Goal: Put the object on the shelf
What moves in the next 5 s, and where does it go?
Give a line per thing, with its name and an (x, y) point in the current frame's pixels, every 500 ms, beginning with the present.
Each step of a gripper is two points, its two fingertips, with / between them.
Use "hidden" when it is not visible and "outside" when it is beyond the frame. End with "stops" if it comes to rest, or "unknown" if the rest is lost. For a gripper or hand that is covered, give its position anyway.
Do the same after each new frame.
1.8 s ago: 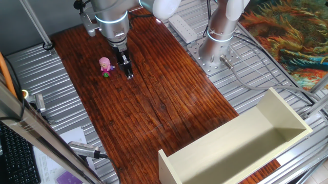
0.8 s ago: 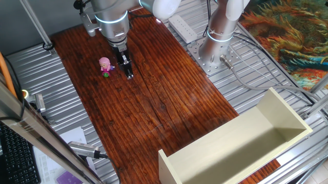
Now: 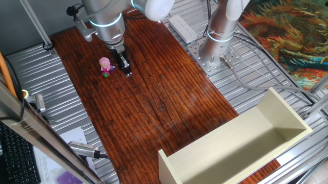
gripper: (127, 75)/(121, 66) (125, 72)/(124, 70) (124, 71)/(124, 71) (124, 71)/(124, 71) (124, 71)/(124, 71) (124, 71)/(124, 71) (124, 71)/(124, 71) (124, 71)/(124, 71) (119, 74)/(119, 74) (111, 73)/(111, 73) (107, 71)/(107, 71)

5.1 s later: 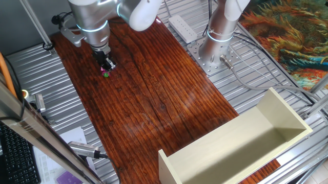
gripper: (106, 71)/(106, 71) (106, 73)/(103, 71) (106, 75)/(103, 72) (106, 75)/(103, 72) (106, 75)/(101, 70) (107, 73)/(94, 65) (106, 68)/(92, 63) (106, 68)/(92, 64) (108, 68)/(94, 64) (110, 69)/(96, 64) (111, 69)/(97, 65)

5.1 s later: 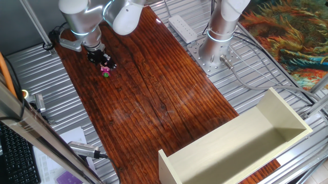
gripper: (111, 69)/(97, 65) (111, 70)/(97, 65) (110, 69)/(99, 66) (110, 69)/(100, 65) (110, 68)/(100, 65) (109, 68)/(101, 65) (107, 64)/(100, 61) (109, 64)/(102, 59) (110, 64)/(104, 59) (110, 65)/(105, 59) (112, 65)/(107, 59)

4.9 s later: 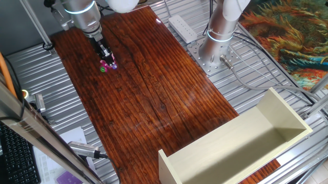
pink-haired doll figurine: (108, 61) (117, 64) (123, 65) (123, 66) (130, 69) (138, 73) (146, 77) (148, 81) (163, 94) (169, 99) (172, 102)
gripper: (111, 65)/(106, 59) (119, 68)/(115, 62) (124, 70)/(120, 63) (125, 69)/(120, 63) (134, 74)/(129, 67) (148, 80)/(144, 72) (148, 81)/(143, 73) (152, 84)/(145, 77) (166, 96)/(160, 88) (173, 103)/(168, 93) (174, 104)/(168, 94)

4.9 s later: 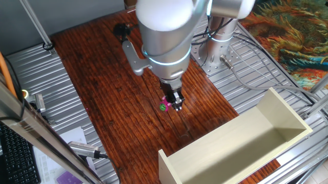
pink-haired doll figurine: (171, 101) (177, 106) (184, 117) (191, 124) (193, 127) (194, 127) (198, 131) (204, 136) (209, 140) (213, 141) (216, 141)
gripper: (173, 103)/(168, 93) (179, 108)/(172, 99) (188, 119)/(181, 110) (195, 127)/(189, 116) (196, 127)/(190, 117) (197, 128)/(189, 118) (201, 128)/(193, 118) (208, 137)/(201, 126) (213, 141)/(207, 129) (217, 141)/(211, 129) (220, 143)/(215, 131)

